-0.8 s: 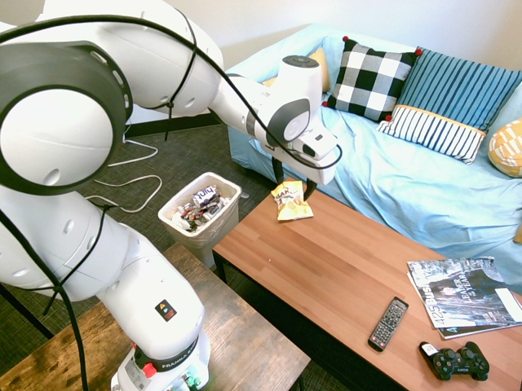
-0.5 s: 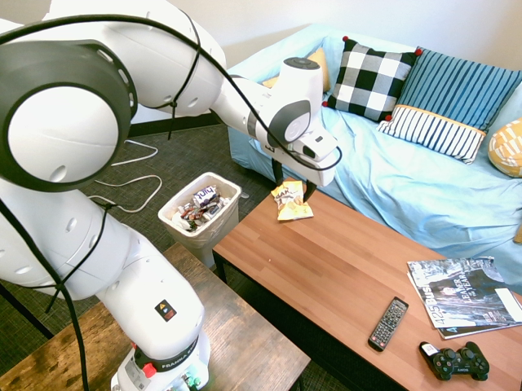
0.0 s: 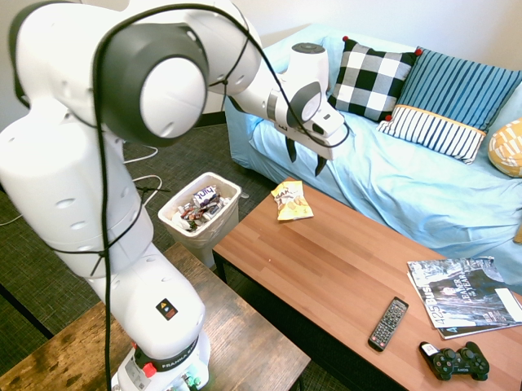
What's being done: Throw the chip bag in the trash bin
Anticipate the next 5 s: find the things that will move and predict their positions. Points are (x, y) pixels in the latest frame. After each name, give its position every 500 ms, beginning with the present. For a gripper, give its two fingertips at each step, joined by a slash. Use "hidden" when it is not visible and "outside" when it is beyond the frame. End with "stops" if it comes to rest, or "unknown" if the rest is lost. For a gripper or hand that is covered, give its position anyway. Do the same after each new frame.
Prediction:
yellow chip bag: (292, 201) (292, 201) (292, 201) (292, 202) (293, 204) (296, 205) (300, 205) (299, 196) (254, 185) (215, 179) (202, 190)
gripper: (319, 170)/(298, 157) (303, 175)/(285, 165) (297, 194)/(281, 185) (300, 204)/(285, 194) (298, 206)/(284, 195) (298, 206)/(283, 196) (294, 203)/(292, 201) (290, 186)/(290, 186) (241, 165)/(241, 165) (204, 179)/(204, 179) (192, 191)/(192, 191)

